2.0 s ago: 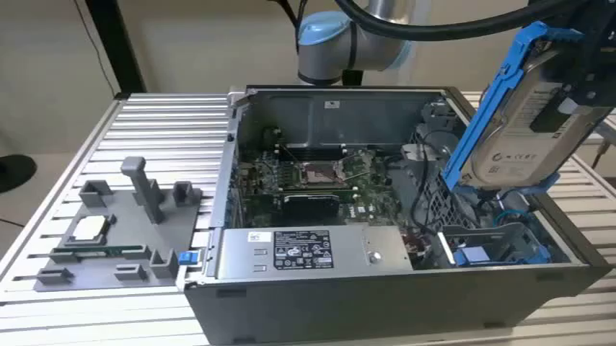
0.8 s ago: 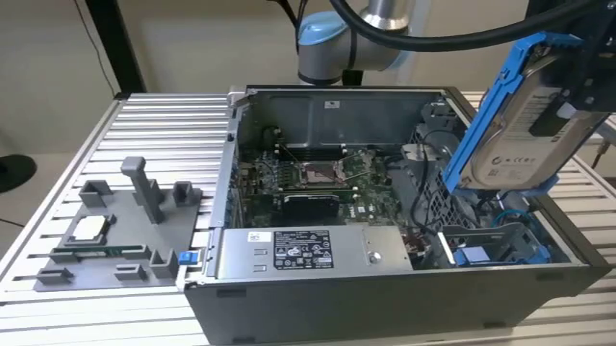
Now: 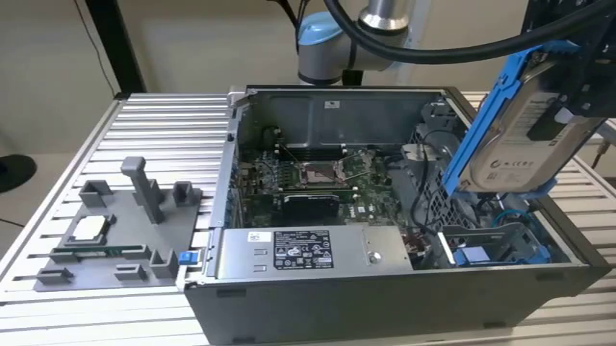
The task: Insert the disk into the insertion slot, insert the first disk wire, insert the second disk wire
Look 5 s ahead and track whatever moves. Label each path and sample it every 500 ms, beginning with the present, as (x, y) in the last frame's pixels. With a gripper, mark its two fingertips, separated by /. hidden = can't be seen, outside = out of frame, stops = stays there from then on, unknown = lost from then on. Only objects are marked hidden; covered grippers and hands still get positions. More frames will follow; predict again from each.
hard disk in blue caddy: (535, 128) (534, 131) (532, 133) (531, 136) (529, 139) (528, 143) (526, 145) (526, 146) (526, 147) (526, 149) (531, 157)
gripper: (528, 130)/(528, 130) (527, 132)/(527, 132) (525, 135)/(525, 135) (523, 138)/(523, 138) (522, 141)/(522, 141) (520, 144)/(520, 144) (518, 146)/(518, 146) (518, 147)/(518, 147) (517, 148)/(517, 148) (518, 151)/(518, 151) (522, 158)/(522, 158)

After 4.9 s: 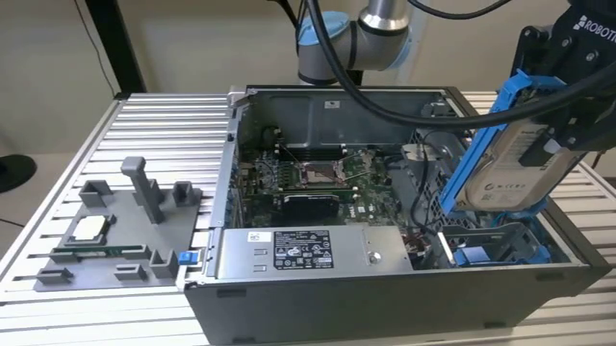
hard disk in blue caddy: (529, 155) (535, 164) (538, 169) (541, 173) (544, 177) (547, 180) (544, 186) (540, 191) (537, 194) (534, 196) (532, 198)
gripper: (521, 157)/(521, 157) (526, 164)/(526, 164) (527, 169)/(527, 169) (530, 174)/(530, 174) (532, 179)/(532, 179) (539, 180)/(539, 180) (534, 185)/(534, 185) (528, 190)/(528, 190) (525, 191)/(525, 191) (523, 192)/(523, 192) (520, 193)/(520, 193)

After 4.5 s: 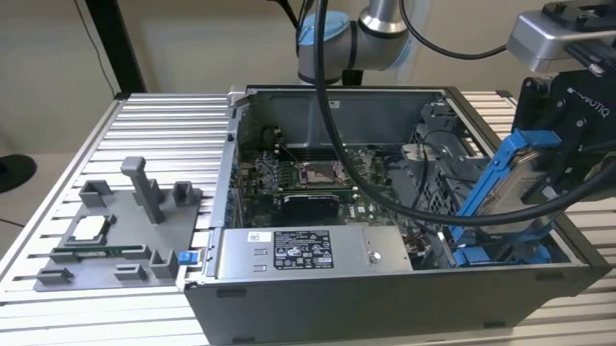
hard disk in blue caddy: (534, 196) (532, 198) (530, 200) (527, 202) (523, 206) (517, 212) (503, 227) (489, 242) (474, 257) (469, 262) (469, 262)
gripper: (523, 192)/(523, 192) (520, 193)/(520, 193) (517, 194)/(517, 194) (514, 197)/(514, 197) (511, 201)/(511, 201) (507, 207)/(507, 207) (503, 212)/(503, 212) (492, 177)/(528, 240) (498, 167)/(537, 231) (499, 156)/(539, 218) (492, 154)/(529, 215)

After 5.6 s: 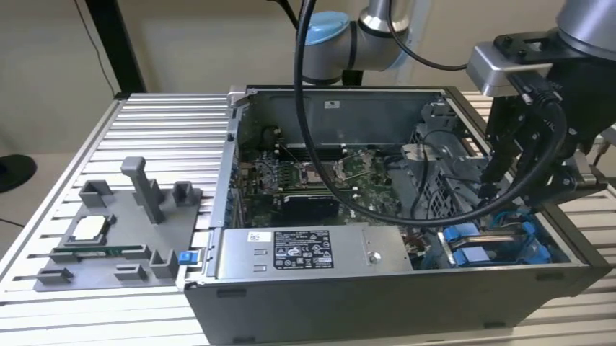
gripper: (485, 159)/(519, 219) (482, 157)/(515, 216) (481, 154)/(513, 214) (480, 152)/(511, 212) (484, 165)/(501, 199) (489, 184)/(489, 184) (489, 184)/(489, 184) (489, 185)/(489, 185) (493, 189)/(493, 189) (500, 194)/(500, 194) (505, 201)/(505, 201)

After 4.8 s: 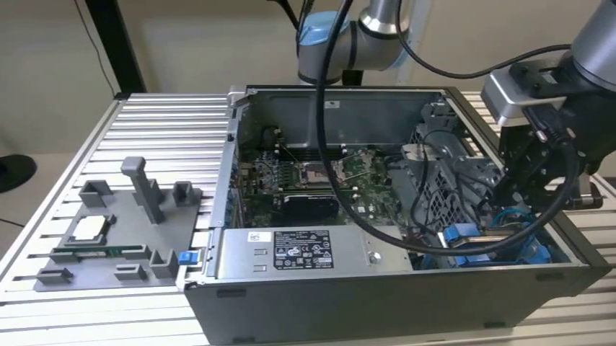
gripper: (503, 198)/(503, 198) (508, 205)/(508, 205) (512, 209)/(512, 209) (515, 211)/(515, 211) (514, 215)/(514, 215) (514, 215)/(514, 215) (517, 216)/(517, 216) (514, 217)/(514, 217) stops

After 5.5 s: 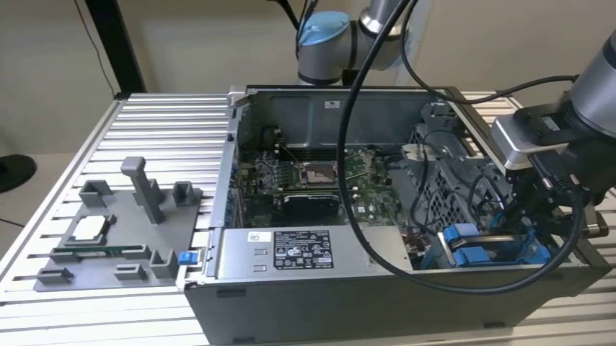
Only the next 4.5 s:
gripper: (512, 219)/(512, 219) (512, 219)/(512, 219) (512, 219)/(512, 219) (510, 221)/(510, 221) (510, 222)/(510, 222) (509, 223)/(509, 223) (509, 224)/(509, 224) (508, 226)/(508, 226) (506, 229)/(506, 229) (494, 196)/(526, 258)

